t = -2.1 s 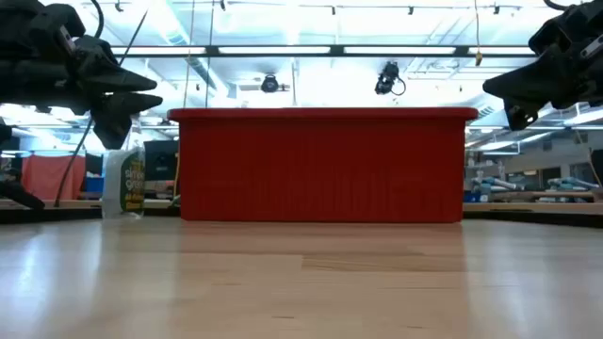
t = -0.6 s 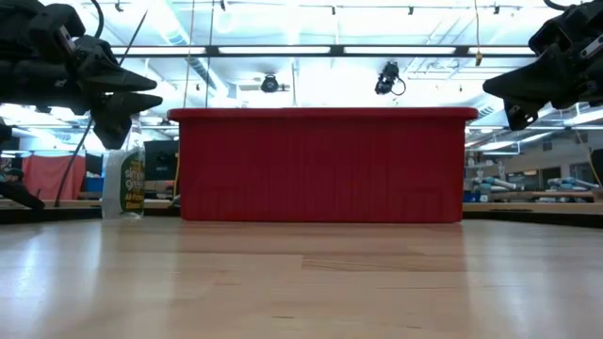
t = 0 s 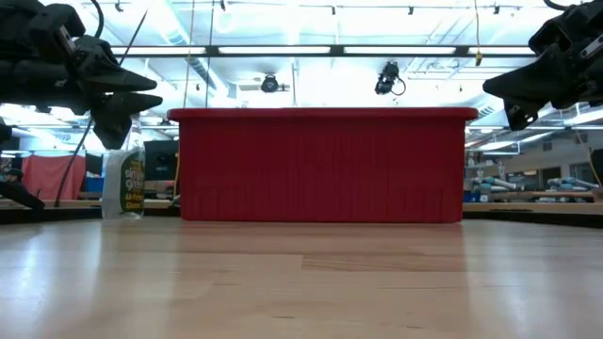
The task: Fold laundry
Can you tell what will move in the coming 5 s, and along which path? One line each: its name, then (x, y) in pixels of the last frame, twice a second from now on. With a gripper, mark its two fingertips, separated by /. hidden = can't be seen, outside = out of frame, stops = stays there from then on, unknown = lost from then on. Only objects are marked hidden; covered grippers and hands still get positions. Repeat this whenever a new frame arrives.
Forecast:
robot's left gripper: (160, 101)/(155, 88) (160, 101)/(155, 87) (158, 30)/(151, 13) (182, 9)/outside outside outside (259, 73)/(266, 66) (259, 85)/(263, 80) (254, 125)/(260, 121) (259, 124)/(266, 120) (276, 112)/(283, 107)
robot's right gripper: (487, 77)/(485, 79) (487, 77)/(485, 79) (487, 76)/(485, 78) (470, 57)/(470, 60) (461, 30)/(460, 31) (429, 18)/(429, 19) (369, 49)/(370, 50) (350, 70)/(361, 78) (350, 110)/(369, 117) (352, 156)/(369, 162) (346, 162)/(361, 168)

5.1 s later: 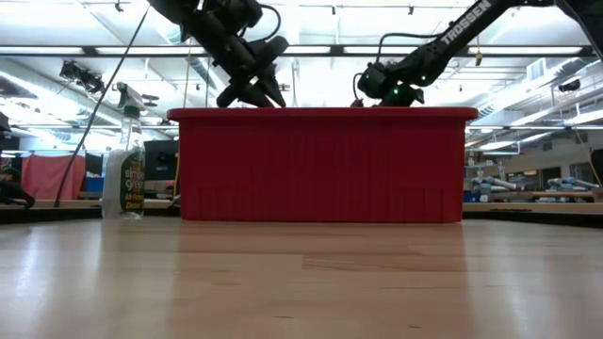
white lace garment: hidden hidden hidden (347, 102) (347, 90) (357, 74) (377, 47) (495, 29) (573, 31) (495, 116) (417, 201)
robot's left gripper: (278, 112)/(285, 106) (265, 111)/(272, 106) (279, 40)/(283, 32) (305, 38)/(312, 29) (308, 48)/(317, 41) outside outside outside outside (174, 39)/(174, 39) (149, 83)/(153, 82)
robot's right gripper: (341, 154)/(355, 161) (330, 149)/(331, 150) (340, 35)/(340, 35) outside outside outside outside outside outside (417, 47)/(417, 47) (397, 91)/(403, 94)

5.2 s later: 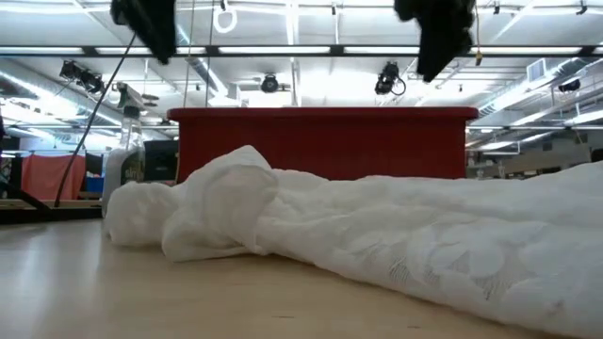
white lace garment: (386, 235) (386, 235) (386, 235) (386, 235) (363, 215) (353, 203) (350, 197) (356, 157) (351, 113) (352, 108) (344, 108)
robot's left gripper: (169, 64)/(177, 54) (178, 119)/(156, 97) (146, 168)/(83, 169) (164, 218)/(160, 219) (220, 81)/(220, 81) (211, 68)/(211, 67) (174, 107)/(174, 107) (189, 27)/(189, 27) outside outside outside
robot's right gripper: (425, 63)/(431, 71) (465, 65)/(477, 84) (570, 108)/(572, 129) outside outside outside outside outside outside outside outside

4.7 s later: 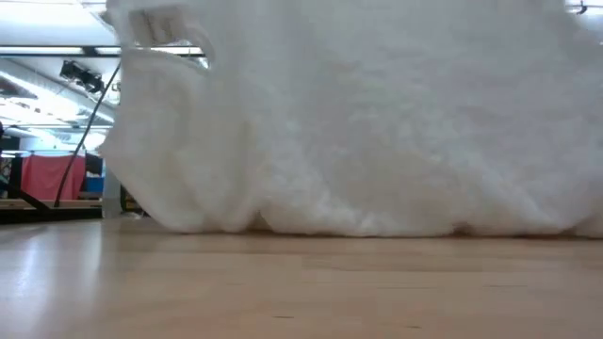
white lace garment: (358, 108) (334, 107) (325, 105) (336, 103) (320, 105) (303, 142) (308, 215) (311, 259) stops
robot's left gripper: outside outside outside outside outside outside (81, 16)/outside (198, 88)/(216, 76) (231, 133)/(243, 127) (230, 140)/(240, 133) (219, 174)/(231, 164)
robot's right gripper: outside outside outside outside outside outside (560, 32)/(551, 61) (458, 125)/(464, 130) (428, 140)/(438, 143) (419, 135)/(430, 141) (464, 149)/(473, 157)

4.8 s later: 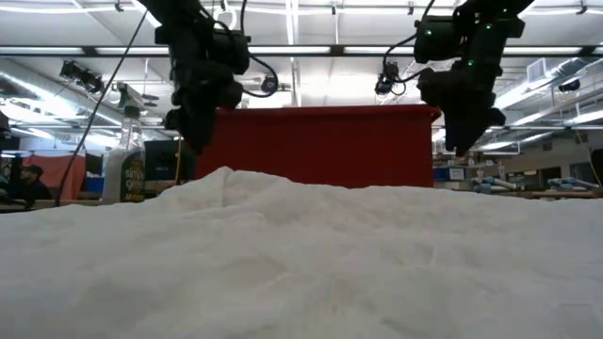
white lace garment: (311, 259) (311, 259) (312, 257) (320, 250) (335, 203) (344, 121) (334, 93) (334, 100) (334, 108) (319, 139) (303, 153)
robot's left gripper: (200, 156)/(208, 146) (231, 190)/(243, 181) (219, 224)/(225, 220) (245, 209)/(245, 209) (232, 52)/(232, 52) outside outside outside outside outside outside
robot's right gripper: (453, 142)/(464, 149) (466, 174)/(475, 180) (492, 219)/(497, 224) (503, 216)/(504, 216) (483, 70)/(483, 70) outside outside outside outside outside outside

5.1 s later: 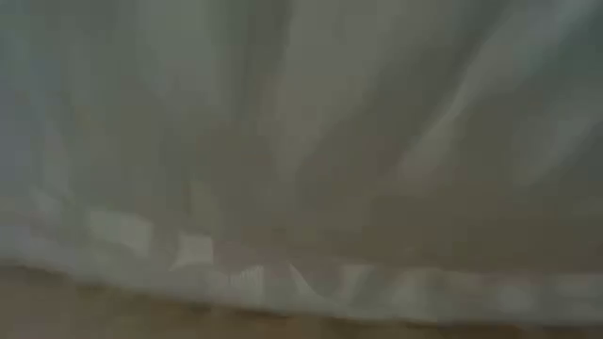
white lace garment: (301, 155) (307, 183) (313, 211) (314, 224) (312, 228) (326, 232) (351, 236) (376, 241) (376, 252) (363, 264) (363, 264)
robot's left gripper: outside (110, 34)/(110, 33) (163, 134)/(167, 136) (255, 101)/(266, 89) (182, 234)/(183, 238) (201, 215)/(192, 223) (241, 132)/(244, 129) (345, 82)/(347, 60) (220, 85)/(155, 38) (121, 125)/outside (230, 239)/outside
robot's right gripper: outside outside (582, 144)/(586, 144) (526, 124)/(532, 139) outside (508, 173)/(520, 213) (451, 91)/(453, 127) (568, 196)/(552, 210) (566, 164)/(557, 205) outside/(600, 49) outside

